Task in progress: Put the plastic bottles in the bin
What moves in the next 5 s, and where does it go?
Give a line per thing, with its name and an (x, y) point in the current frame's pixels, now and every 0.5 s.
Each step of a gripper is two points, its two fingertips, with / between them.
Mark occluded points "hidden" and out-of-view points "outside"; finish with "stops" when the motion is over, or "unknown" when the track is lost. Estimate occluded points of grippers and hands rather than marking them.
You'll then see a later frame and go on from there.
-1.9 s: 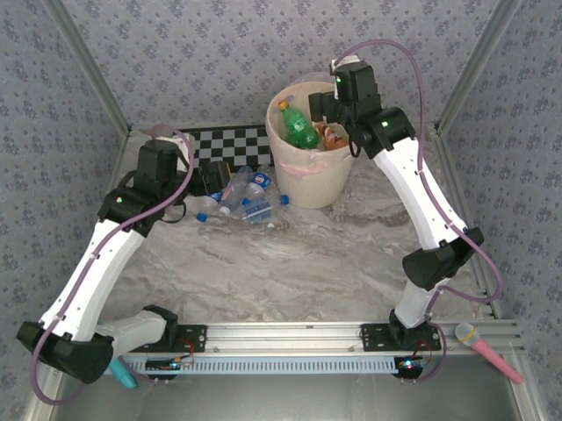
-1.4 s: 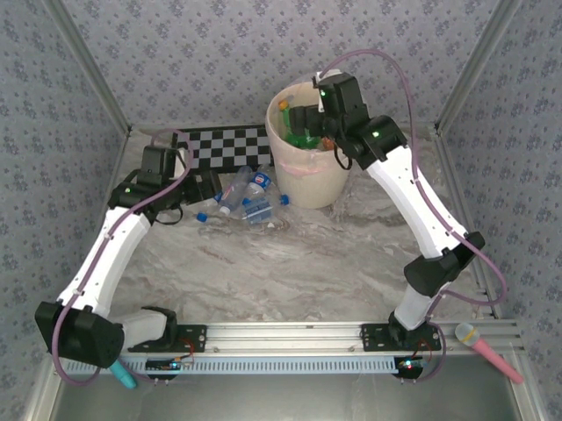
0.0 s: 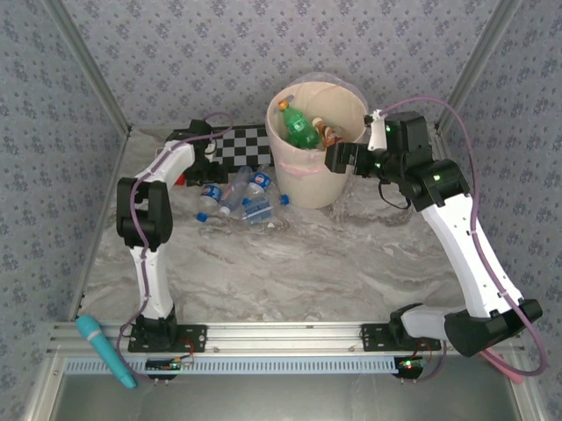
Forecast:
small water bottle with blue label: (210, 199) (209, 198) (207, 192) (220, 155) (244, 109) (272, 85) (295, 78) (310, 73) (316, 75) (316, 97) (317, 112)
robot's left gripper: (200, 185)/(221, 183) (203, 190)/(221, 190) (203, 186)/(219, 186) (211, 142)/(228, 140) (238, 79)/(257, 80) (264, 63)/(282, 65) (285, 53)/(302, 56) (301, 49)/(318, 52) (306, 50)/(323, 52) (310, 53)/(327, 54) (304, 54)/(334, 57)
robot's right gripper: (330, 154)/(362, 157) (332, 155)/(364, 157) (332, 156)/(364, 159) (338, 152)/(371, 156) (341, 150)/(373, 155) (345, 149)/(378, 155) (350, 150)/(383, 156) (353, 153)/(386, 160) (355, 153)/(388, 159) stops

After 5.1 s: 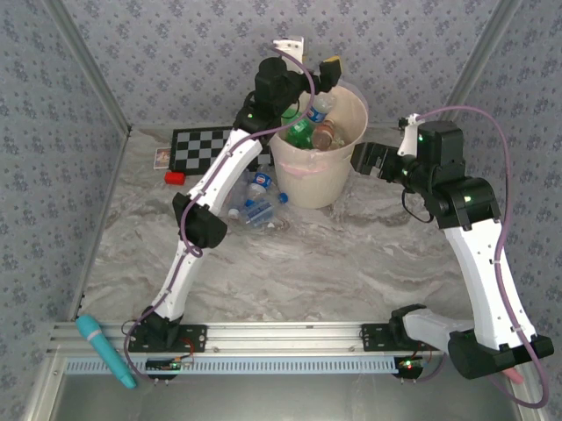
clear bottle with white cap: (238, 191) (238, 191) (238, 191) (238, 191) (238, 191) (238, 191) (238, 191) (239, 192) (238, 194) (232, 181) (230, 153)
robot's left gripper: (304, 55)/(334, 58) (299, 54)/(330, 58) (271, 68)/(306, 70) (206, 134)/(238, 130) (206, 170)/(231, 165) (219, 189)/(240, 186) (223, 180)/(243, 176) (231, 184)/(249, 180) (232, 186)/(246, 184) (224, 173)/(238, 170) (221, 140)/(235, 136)
robot's right gripper: (358, 152)/(391, 159) (356, 153)/(390, 160) (341, 153)/(373, 157) (322, 154)/(354, 155) (312, 156)/(344, 155) (315, 157)/(349, 156) (318, 157)/(353, 155) stops

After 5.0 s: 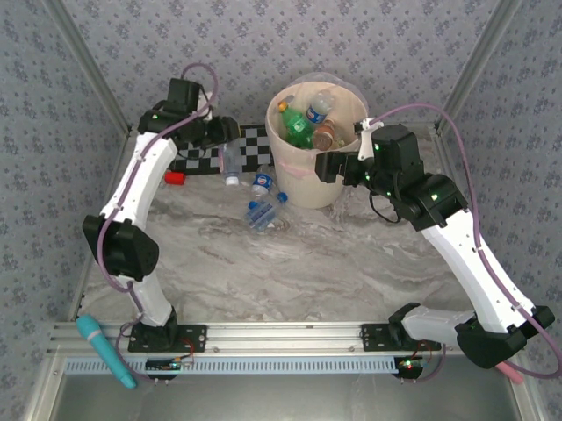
clear bottle with white cap: (230, 153) (256, 89) (290, 91) (300, 105) (298, 131) (303, 145) stops
robot's left gripper: (221, 139)/(235, 135) (243, 75)/(255, 67) (277, 79)/(288, 71) (292, 86)/(304, 76) (282, 93)/(307, 76) (277, 92)/(304, 77) (257, 94)/(289, 85) (213, 148)/(245, 142) (223, 208)/(250, 208) (234, 220)/(259, 226) (244, 212)/(266, 221)
robot's right gripper: (321, 159)/(356, 158) (323, 157)/(358, 157) (331, 155)/(366, 155) (336, 157)/(371, 158) (337, 158)/(372, 159) (336, 158)/(372, 159) (329, 161)/(364, 161) (316, 162)/(351, 160) (318, 151)/(353, 150) (319, 151)/(354, 150) (323, 155)/(359, 154)

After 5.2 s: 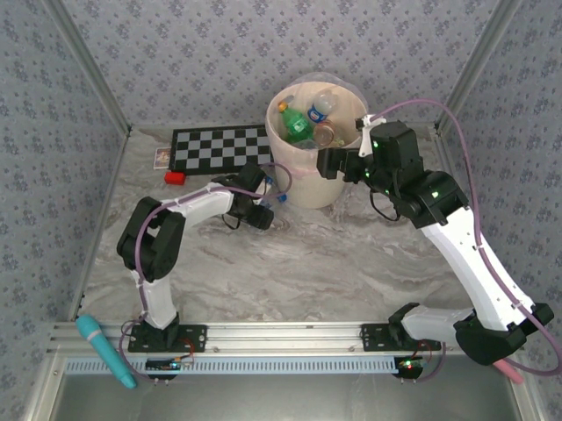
square clear bottle with blue cap: (265, 211) (258, 208) (249, 197) (244, 169) (252, 139) (270, 137) (289, 129) (308, 120) (339, 117) (348, 120) (341, 125)
robot's left gripper: (245, 214)/(265, 222) (242, 213)/(259, 219) (232, 203)/(250, 207) (227, 173)/(246, 176) (233, 146)/(250, 150) (244, 151)/(260, 156) (244, 150)/(261, 156) (236, 147)/(267, 155) (233, 147)/(265, 154) stops
robot's right gripper: (324, 155)/(360, 154) (323, 152)/(359, 152) (312, 138)/(346, 140) (297, 124)/(328, 128) (282, 104)/(298, 113) (276, 101)/(285, 111) (279, 105)/(283, 109) (326, 84)/(330, 87) (366, 75)/(373, 76) (361, 70)/(369, 69) (338, 87)/(345, 84)

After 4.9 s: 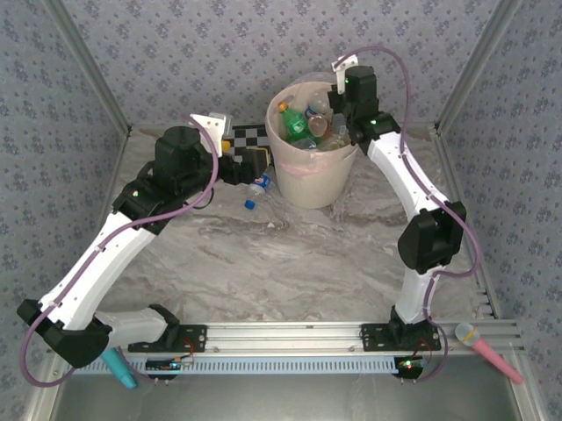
small water bottle with blue label: (316, 107) (318, 109) (323, 114) stops
square clear bottle with blue cap: (342, 125) (340, 131) (343, 138) (344, 137) stops
Pepsi bottle: (259, 185) (259, 185) (259, 185) (259, 185) (259, 185) (259, 185) (259, 185) (259, 185) (254, 177) (245, 146) (265, 105)
brown coffee bottle: (319, 127) (313, 129) (306, 131) stops
robot's left gripper: (229, 145)/(262, 151) (228, 146)/(261, 152) (227, 146)/(260, 151) (221, 147)/(254, 149) (220, 181)/(248, 177) (234, 200)/(255, 199) (240, 205)/(256, 205) (249, 205)/(254, 205) (243, 201)/(249, 201) (239, 174)/(245, 173) (269, 134)/(275, 130)
robot's right gripper: (341, 86)/(348, 84) (340, 91)/(347, 89) (341, 95)/(346, 94) (333, 100)/(354, 97) (331, 96)/(368, 92) (349, 101)/(389, 99) (353, 106)/(393, 105) (353, 108)/(393, 107) (351, 110)/(390, 111) (347, 108)/(385, 109) (355, 113)/(393, 114)

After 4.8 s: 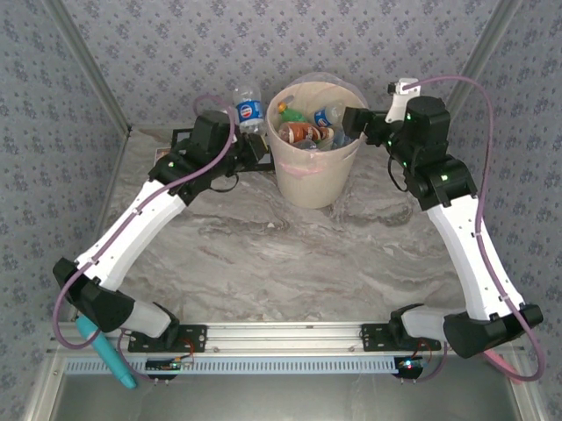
Pepsi bottle: (250, 116) (287, 88) (313, 74) hidden hidden hidden (321, 124) stops
robot's left gripper: (253, 149)/(259, 145) (298, 119)/(303, 114) (326, 98)/(330, 92) (329, 109)/(340, 87) (325, 113)/(342, 84) (298, 102)/(328, 79) (216, 161)/(249, 150) (144, 233)/(176, 219) (142, 225)/(172, 215) (153, 206)/(182, 200) (159, 204)/(188, 200)
robot's right gripper: (352, 109)/(389, 110) (360, 117)/(398, 118) (367, 120)/(406, 122) (369, 121)/(409, 123) (369, 121)/(408, 123) (373, 120)/(412, 124) (387, 146)/(423, 155) (386, 192)/(419, 201) (381, 193)/(412, 198) (380, 181)/(412, 185) (383, 184)/(414, 188)

